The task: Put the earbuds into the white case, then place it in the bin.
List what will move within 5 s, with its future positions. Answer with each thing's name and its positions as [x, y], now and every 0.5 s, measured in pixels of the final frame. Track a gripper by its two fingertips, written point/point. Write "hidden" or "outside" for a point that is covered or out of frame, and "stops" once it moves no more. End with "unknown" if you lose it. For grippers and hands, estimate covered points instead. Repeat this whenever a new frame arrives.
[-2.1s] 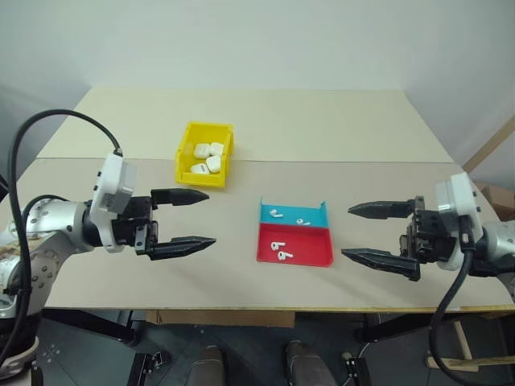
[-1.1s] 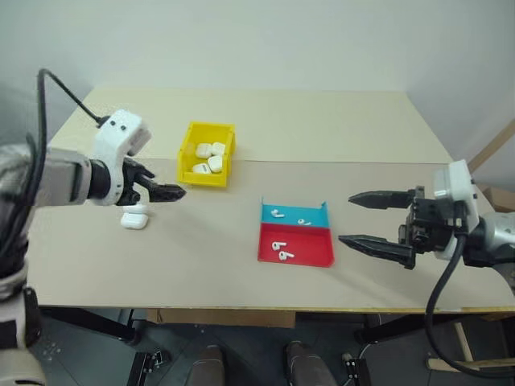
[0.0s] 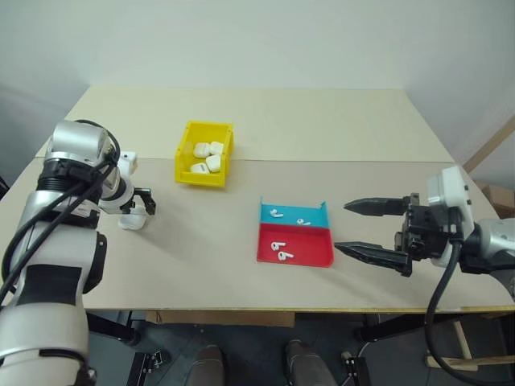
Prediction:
white earbud case: [134, 217] [134, 217] [134, 217] [138, 207] [185, 172] [218, 182] [229, 210] [237, 215] [237, 217] [235, 217] [234, 205]
white earbud: [285, 256] [285, 256] [285, 256] [285, 256] [285, 256] [285, 256] [285, 256] [285, 256] [285, 256] hidden [283, 193]
left gripper: [151, 211]/[119, 209] [151, 215]/[121, 213] [149, 218]/[123, 216] [152, 212]/[130, 209] [200, 189]/[182, 173] [231, 205]/[216, 176] [240, 236]/[228, 199] [249, 242]/[237, 206] [249, 243]/[236, 209] [247, 242]/[234, 209] [246, 231]/[232, 198]
right gripper: [344, 207]/[334, 244] [344, 209]/[334, 247] [345, 210]/[335, 249] [347, 211]/[336, 250] [341, 204]/[332, 243] [316, 214]/[309, 247] [289, 236]/[284, 258] [285, 248]/[284, 266] [282, 252]/[280, 265] [283, 245]/[281, 250] [281, 192]/[278, 198]

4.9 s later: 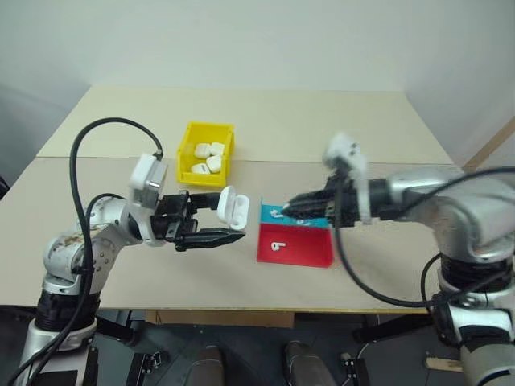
white earbud case: [233, 208] [235, 191] [233, 192] [233, 191] [237, 188] [235, 187] [229, 188] [220, 187] [219, 188] [224, 181] [229, 174]
white earbud: [286, 207] [271, 137] [245, 163] [239, 172] [245, 182] [245, 181] [237, 183] [229, 180] [228, 181] [233, 175] [238, 169]
white earbud: [276, 214] [276, 214] [276, 214] [276, 214] hidden [276, 214] [272, 213] [270, 213] [270, 213] [277, 185] [284, 156]
left gripper: [245, 234]/[232, 201] [248, 218]/[233, 184] [246, 220]/[233, 185] [246, 218]/[233, 184] [249, 216]/[234, 183] [248, 214]/[233, 182] [243, 215]/[228, 183] [237, 213]/[220, 183] [235, 214]/[218, 184] [239, 207]/[223, 178] [244, 200]/[228, 172]
right gripper: [284, 207]/[282, 212] [266, 133]/[262, 142] [242, 158]/[236, 168] [237, 165]/[230, 176] [246, 165]/[234, 196] [291, 146]/[278, 179] [271, 195]/[270, 214] [267, 204]/[270, 219] [266, 208]/[269, 219] [274, 175]/[275, 185] [282, 143]/[281, 151]

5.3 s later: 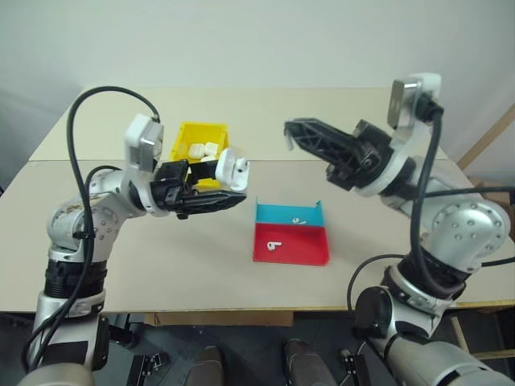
white earbud case: [233, 170] [240, 168] [240, 170] [239, 168] [240, 164] [248, 167] [258, 174] [267, 178] [259, 170] [226, 121] [220, 156]
white earbud: [241, 165] hidden hidden hidden [250, 158] [257, 162] [267, 168] [273, 172] hidden hidden hidden
white earbud: [288, 139] [246, 160] [241, 167] [244, 174] [246, 172] [254, 176] [263, 182] [269, 187] hidden hidden hidden
left gripper: [246, 196]/[231, 168] [253, 192]/[238, 166] [253, 194]/[238, 167] [252, 193]/[237, 167] [253, 190]/[239, 163] [261, 193]/[247, 165] [268, 200]/[257, 169] [274, 203]/[265, 170] [266, 191]/[256, 163] [239, 131]/[219, 121] [229, 158]/[211, 153]
right gripper: [286, 123]/[285, 131] [245, 149]/[240, 158] [240, 157]/[234, 168] [242, 161]/[231, 183] [259, 171]/[253, 190] [269, 163]/[267, 168] [246, 157]/[244, 161] [244, 152]/[242, 157] [290, 131]/[289, 135] [316, 150]/[315, 154] [316, 155]/[315, 159]

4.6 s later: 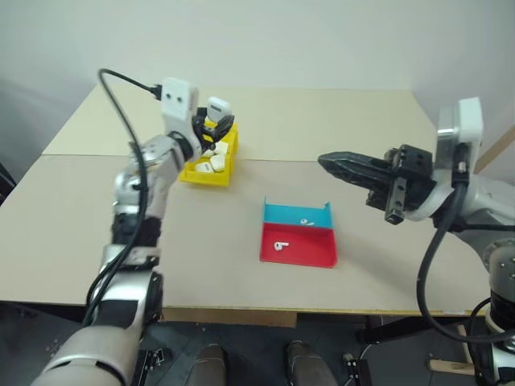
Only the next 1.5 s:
white earbud case: [219, 110] [220, 157] [220, 163] [220, 164]
left gripper: [233, 117]/[211, 111] [227, 152]/[208, 148] [217, 141]/[194, 134] [208, 195]/[190, 159]
right gripper: [319, 157]/[318, 161] [317, 155]/[316, 159] [321, 165]/[320, 169] [326, 202]/[324, 205]

